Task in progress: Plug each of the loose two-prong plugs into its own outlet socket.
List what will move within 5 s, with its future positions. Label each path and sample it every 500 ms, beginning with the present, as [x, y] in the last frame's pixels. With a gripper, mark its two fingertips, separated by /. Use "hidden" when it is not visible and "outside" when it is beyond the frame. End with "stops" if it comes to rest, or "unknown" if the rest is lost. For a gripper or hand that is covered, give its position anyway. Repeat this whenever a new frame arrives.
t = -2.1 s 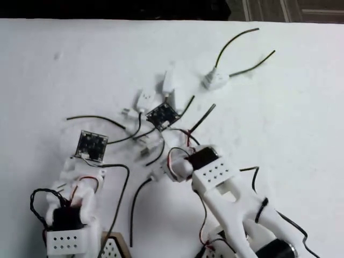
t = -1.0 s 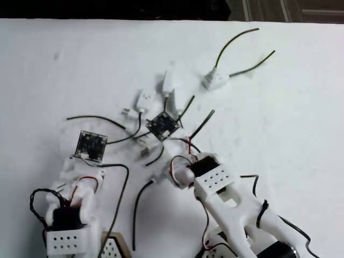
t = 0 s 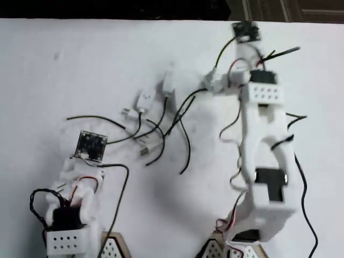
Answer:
white outlet socket with black cord: [221, 89] [234, 96] [239, 99] [239, 100] [239, 100] [239, 100] [239, 100] hidden [239, 100] stops
white two-prong plug with black cord: [236, 83] [246, 91] [249, 94] stops
white outlet socket with black cord: [176, 104] [176, 104] [176, 104] [176, 104] [176, 101] [173, 88] [170, 71] [168, 99] [170, 149] [171, 182] [170, 180]
right gripper: [230, 86]/[242, 85] [238, 90]/[253, 91] [210, 97]/[227, 95] [168, 104]/[185, 98] [170, 103]/[182, 99] [168, 90]/[179, 86] [163, 73]/[176, 68] [161, 102]/[175, 96] [164, 151]/[176, 145] [166, 184]/[177, 177] [163, 179]/[177, 170]

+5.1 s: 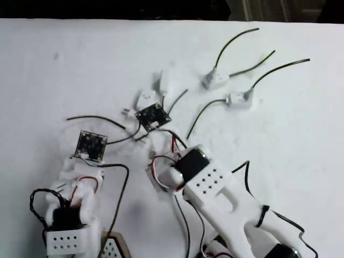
white outlet socket with black cord: [170, 180] [172, 179] [181, 174] [181, 174] [181, 174] [181, 174] [181, 174] [181, 174] [181, 174] [173, 172] [164, 169]
left gripper: [89, 168]/[97, 169] [89, 168]/[97, 169] [89, 168]/[97, 169] [89, 168]/[97, 169] [93, 160]/[101, 161] [112, 149]/[120, 153] [144, 154]/[158, 164] [175, 161]/[205, 175] [172, 170]/[192, 184] [166, 165]/[179, 181] [159, 161]/[166, 179]
right gripper: [162, 178]/[177, 168] [167, 181]/[181, 172] [177, 172]/[191, 164] [173, 165]/[187, 157] [199, 158]/[214, 154] [231, 153]/[247, 153] [242, 153]/[258, 155] [252, 154]/[268, 157] stops

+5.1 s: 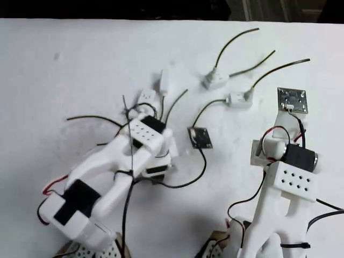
left gripper: [158, 160]/[163, 178] [139, 152]/[145, 169] [116, 144]/[121, 156] [78, 157]/[90, 160] [82, 171]/[92, 174] [85, 176]/[95, 178] [85, 177]/[96, 180] stops
right gripper: [254, 156]/[270, 159] [252, 155]/[267, 158] [248, 154]/[264, 156] [203, 157]/[218, 153] [172, 154]/[186, 147] [153, 149]/[167, 141] [152, 150]/[165, 142] [150, 150]/[164, 142] [149, 149]/[163, 141] stops

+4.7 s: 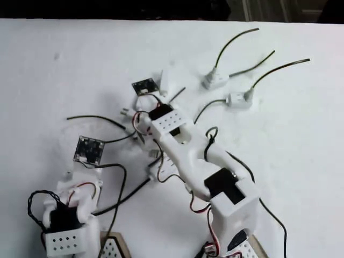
right gripper: [148, 147]/[161, 140] [150, 146]/[161, 139] [160, 138]/[172, 132] [170, 144]/[182, 138] [186, 156]/[199, 151] [196, 166]/[209, 161] [189, 165]/[202, 159] [170, 155]/[183, 148] [158, 147]/[171, 140] stops

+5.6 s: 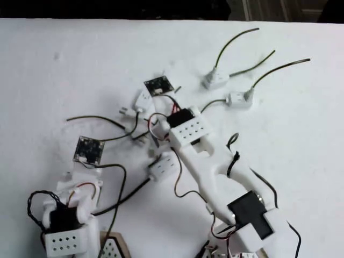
white two-prong plug with black cord: [155, 145] [155, 145] [155, 145] [155, 145] [155, 145] [155, 145] [155, 145] [153, 144] [155, 146] [157, 148] [161, 153]
left gripper: [86, 178]/[96, 181] [86, 178]/[96, 181] [86, 178]/[96, 181] [86, 178]/[96, 181] [86, 178]/[96, 181] [82, 178]/[93, 180] [67, 174]/[78, 174] [66, 173]/[78, 173] [64, 160]/[76, 160] [62, 144]/[74, 143] [66, 128]/[77, 127]
right gripper: [157, 148]/[170, 141] [157, 148]/[170, 141] [157, 148]/[170, 141] [157, 148]/[170, 141] [154, 148]/[167, 140] [151, 149]/[164, 141] [149, 149]/[162, 142] [148, 147]/[159, 141] [150, 150]/[161, 143] [152, 153]/[164, 146] [155, 157]/[167, 149]

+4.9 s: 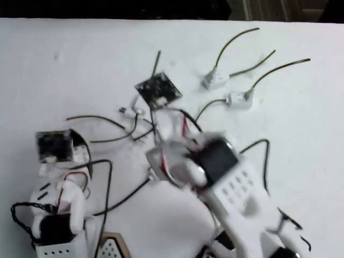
white two-prong plug with black cord: [160, 150] [164, 163] [149, 172] [147, 177] [164, 162] [170, 155] [171, 158] [171, 161] [170, 161] [168, 161] [166, 161]
left gripper: [61, 132]/[72, 130] [85, 114]/[96, 114] [108, 121]/[122, 122] [132, 133]/[145, 141] [114, 131]/[130, 133] [64, 143]/[79, 140] [67, 145]/[82, 143] [71, 148]/[85, 146] stops
right gripper: [154, 156]/[166, 148] [158, 162]/[172, 154] [144, 175]/[156, 167] [138, 173]/[151, 168] [157, 159]/[170, 154] [164, 158]/[175, 151] [165, 160]/[176, 153] [165, 162]/[177, 156] [164, 163]/[175, 157] [163, 165]/[173, 158] [161, 166]/[171, 159]

